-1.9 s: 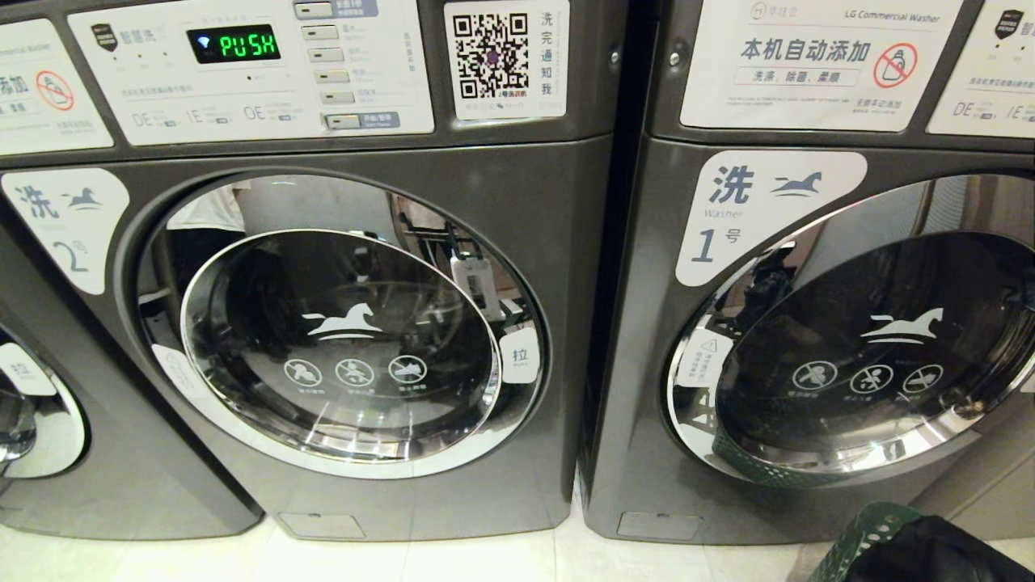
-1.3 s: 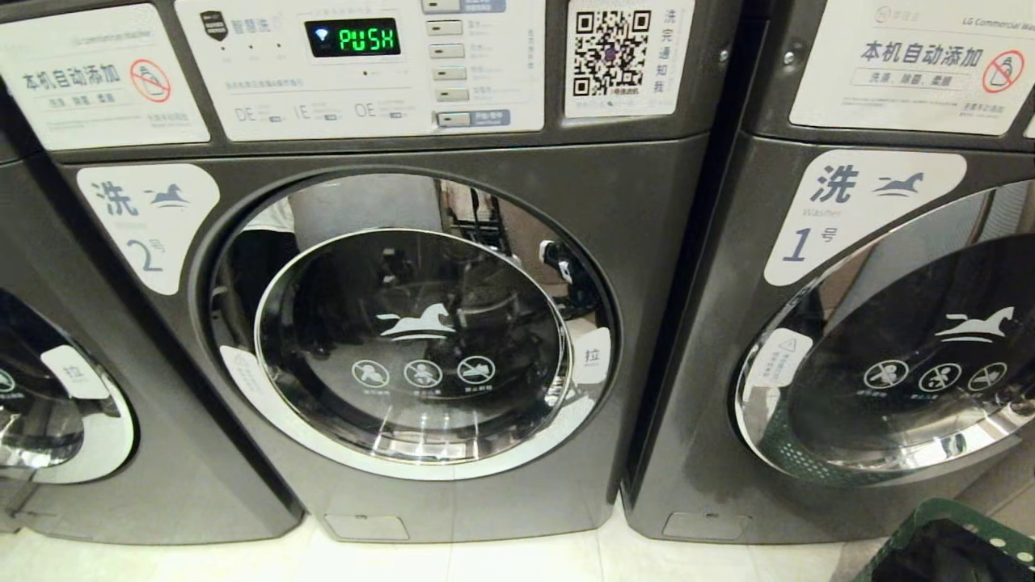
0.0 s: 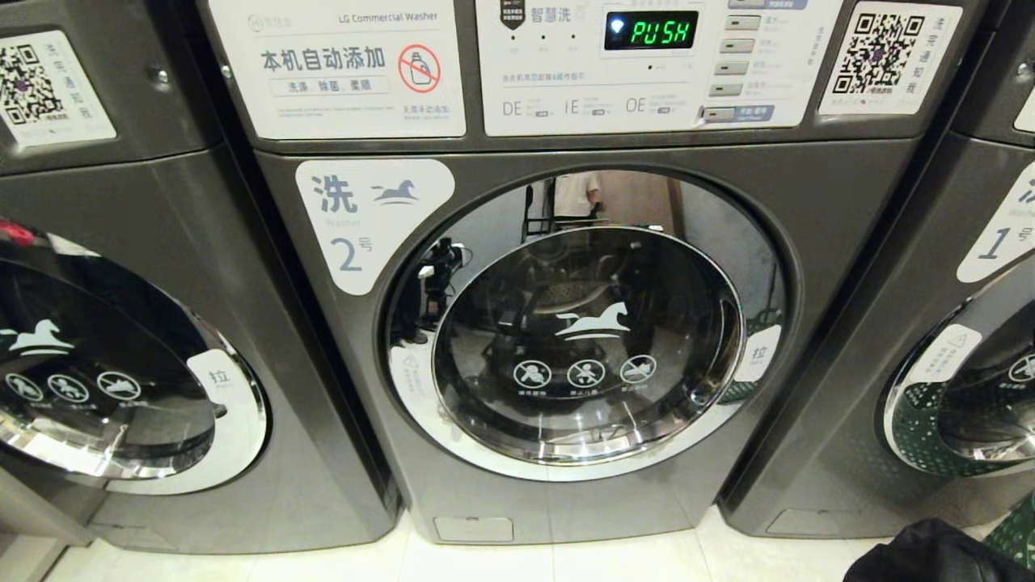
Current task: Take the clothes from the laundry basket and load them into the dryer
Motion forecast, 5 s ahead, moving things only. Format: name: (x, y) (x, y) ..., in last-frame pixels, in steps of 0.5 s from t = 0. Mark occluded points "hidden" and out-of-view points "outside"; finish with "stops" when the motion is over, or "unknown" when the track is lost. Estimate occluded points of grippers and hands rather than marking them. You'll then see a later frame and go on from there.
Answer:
black garment: (931, 556) (947, 559) (943, 555) (954, 558) (948, 555) (939, 556) stops

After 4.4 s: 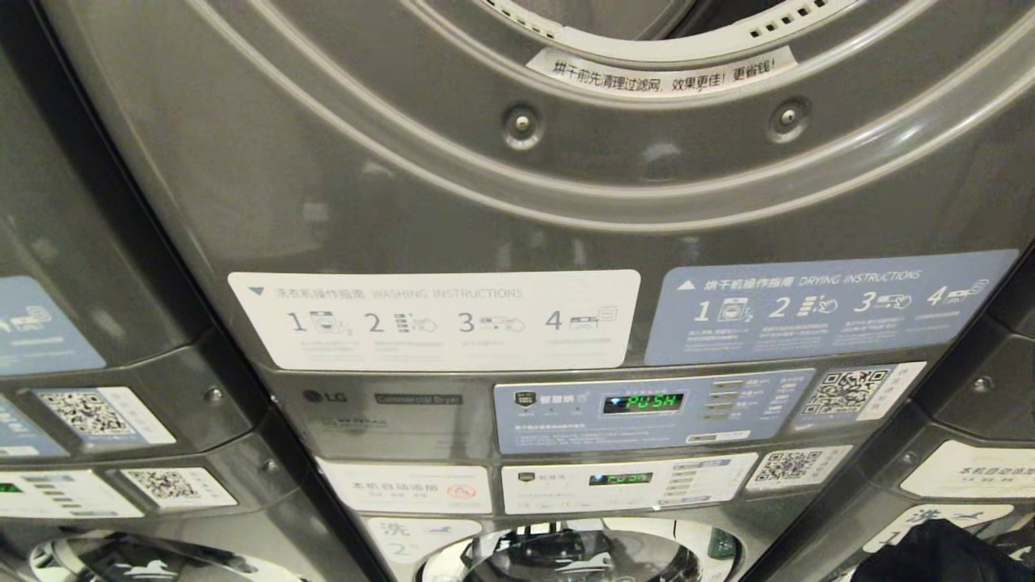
black garment: (935, 556) (937, 556) (950, 557) (966, 560) (950, 564) (964, 567) hidden hidden hidden hidden hidden

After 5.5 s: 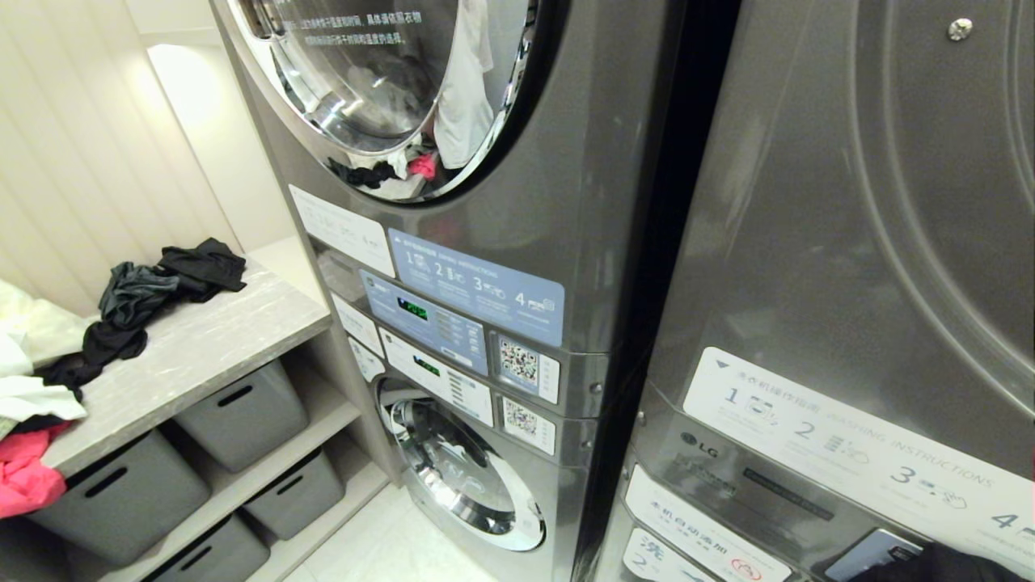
black garment: (961, 567) (964, 551) hidden (990, 449) hidden hidden hidden hidden hidden hidden hidden

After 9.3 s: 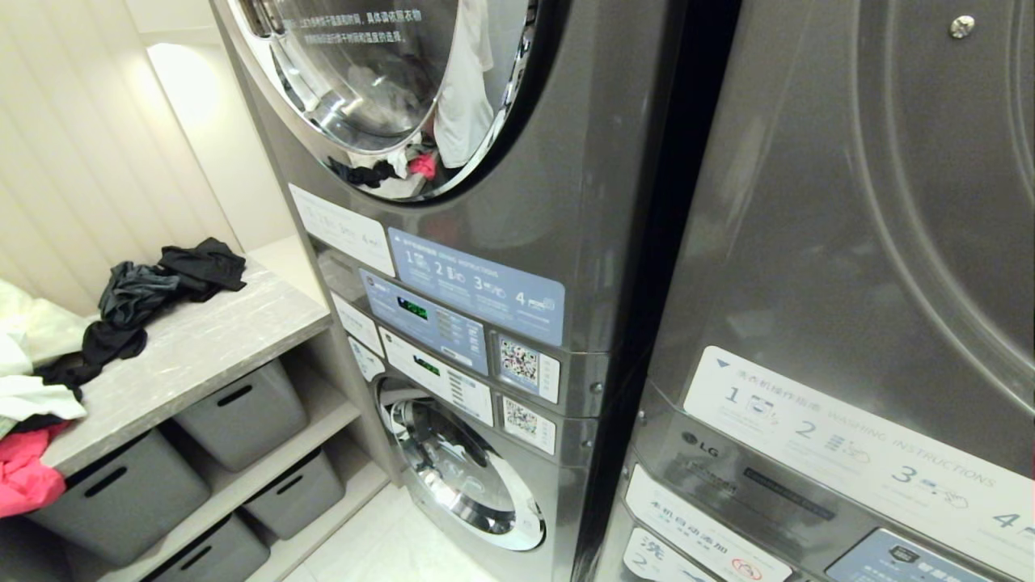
black garment: hidden hidden hidden hidden hidden hidden (660, 150) (569, 153) (523, 148) (529, 132) (535, 112)

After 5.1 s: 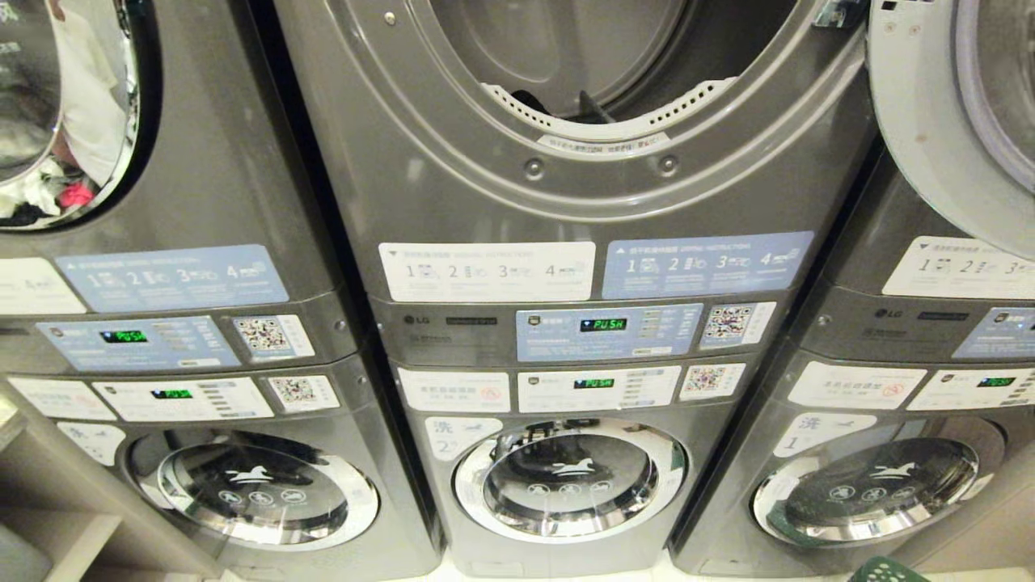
black garment: (537, 107) (535, 104) (538, 103) (499, 104) (445, 108) (389, 109) (334, 110) (287, 110) (272, 109) stops

